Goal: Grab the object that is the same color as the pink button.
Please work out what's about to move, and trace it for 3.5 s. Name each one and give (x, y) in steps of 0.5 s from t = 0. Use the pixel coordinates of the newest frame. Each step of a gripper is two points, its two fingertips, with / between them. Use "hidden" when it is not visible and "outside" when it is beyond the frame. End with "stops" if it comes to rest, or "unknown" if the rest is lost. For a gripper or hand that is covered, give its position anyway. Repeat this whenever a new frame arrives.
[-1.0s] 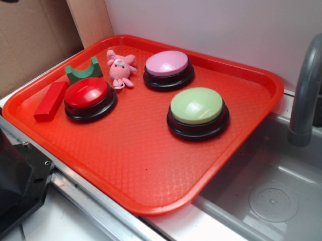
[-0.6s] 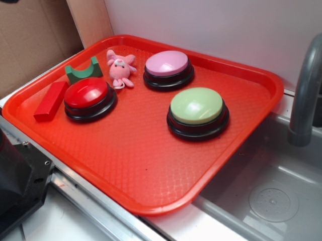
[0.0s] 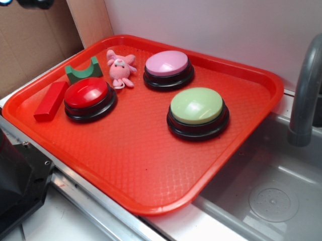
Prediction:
pink plush bunny: (121, 69) (121, 69) (121, 69) (121, 69) (120, 68) (120, 68) (106, 60) (88, 49)
robot's right gripper: (9, 6)/(43, 8) (32, 18)/(73, 14) (67, 36)/(105, 26) (89, 53)/(122, 38) (101, 69)/(132, 55) (110, 80)/(138, 66) (113, 77)/(132, 69) (95, 59)/(115, 55)

